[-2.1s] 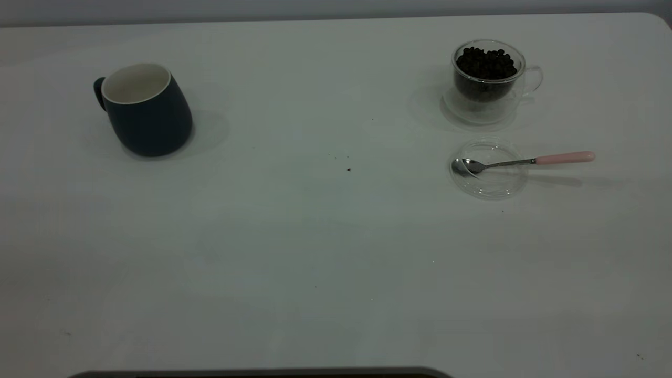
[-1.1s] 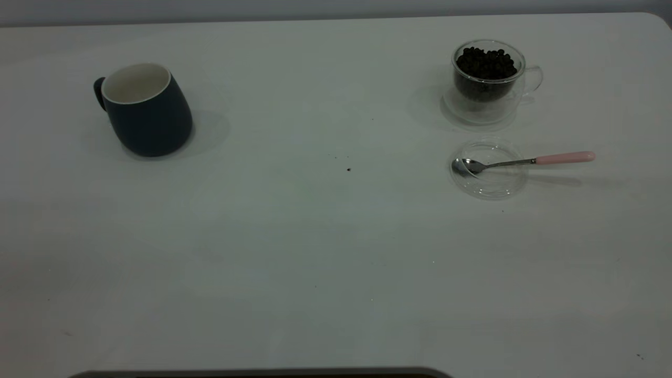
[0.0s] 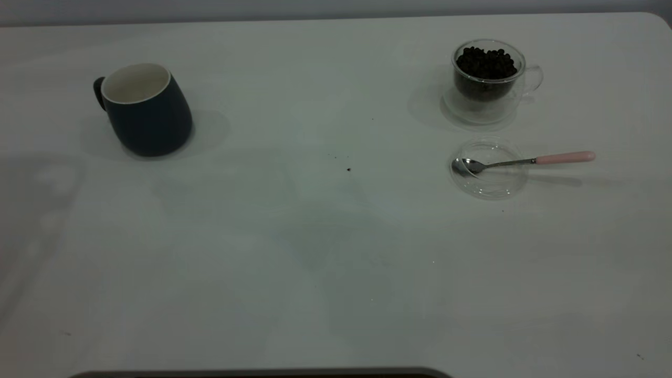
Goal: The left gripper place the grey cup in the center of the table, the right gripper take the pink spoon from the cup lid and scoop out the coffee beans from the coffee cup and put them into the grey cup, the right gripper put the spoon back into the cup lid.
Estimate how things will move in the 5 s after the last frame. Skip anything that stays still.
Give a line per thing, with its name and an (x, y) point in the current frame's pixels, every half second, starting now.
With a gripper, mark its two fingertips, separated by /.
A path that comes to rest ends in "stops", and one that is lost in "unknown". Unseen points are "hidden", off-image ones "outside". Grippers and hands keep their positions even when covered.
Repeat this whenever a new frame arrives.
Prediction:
dark grey mug: (146, 109) (146, 109) (146, 109) (146, 109) (171, 106) (216, 103) (247, 103) (269, 106) (290, 109) (300, 110) (300, 110)
robot's left gripper: outside outside/(27, 5) outside/(12, 26) (58, 49)/(62, 76) (124, 77)/(123, 103) (170, 75)/(167, 102) (244, 73)/(242, 102) (263, 78)/(259, 107) outside outside outside

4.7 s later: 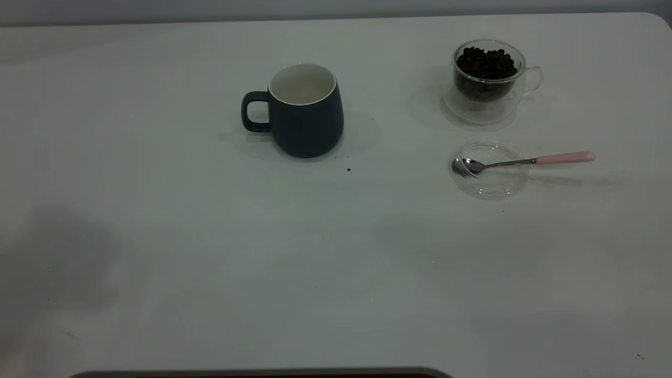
robot's right gripper: outside outside outside outside outside outside outside (656, 105)/outside (627, 123)/(660, 141) (585, 140)/(606, 164) (560, 144)/(577, 173)

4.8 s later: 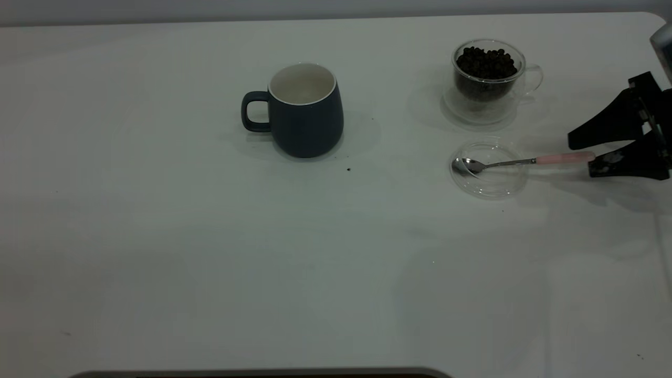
pink-handled spoon: (523, 162) (523, 162) (528, 150) (539, 120) (549, 58) (543, 49) (537, 47) (532, 58) (543, 58) (543, 51) (552, 40)
robot's right gripper: (571, 147)/(590, 174) (544, 147)/(560, 175) (542, 156)/(552, 173) (556, 149)/(559, 153) (598, 27)/(600, 31) (573, 25)/(576, 28) (556, 48)/(559, 52) (549, 58)/(552, 63) (569, 53)/(572, 59) (570, 48)/(572, 53) (583, 38)/(584, 44)

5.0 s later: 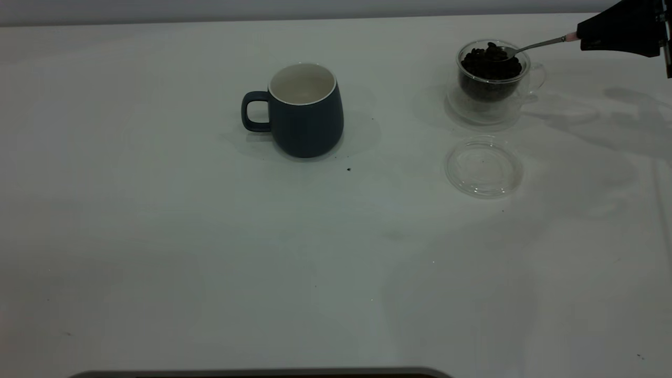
pink-handled spoon: (552, 41) (546, 25) (539, 15) (471, 10) (390, 30) (357, 51) (376, 10) (517, 61) (556, 141) (533, 142) (518, 153)
robot's right gripper: (583, 38)/(585, 45) (580, 24)/(581, 31) (578, 19)/(579, 26) (510, 8)/(511, 15) (410, 19)/(412, 26) (381, 47)/(385, 51) outside (561, 51)/(566, 53) (586, 139)/(590, 142) (563, 138)/(566, 142) (547, 152)/(550, 157)

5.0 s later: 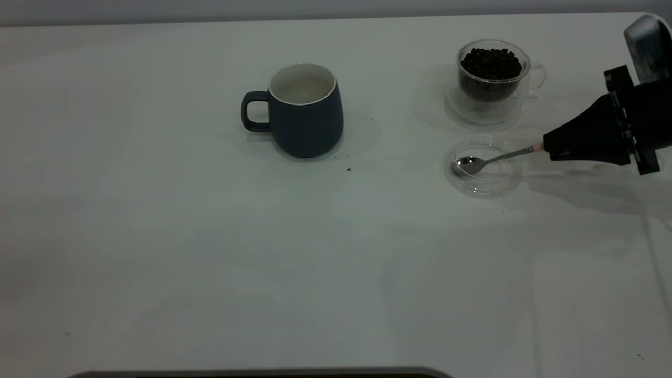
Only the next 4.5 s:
robot's right gripper: (548, 151)/(550, 155) (547, 152)/(552, 161) (535, 149)/(549, 166) (513, 149)/(536, 163) (530, 111)/(559, 116) (622, 37)/(669, 45) outside outside outside outside

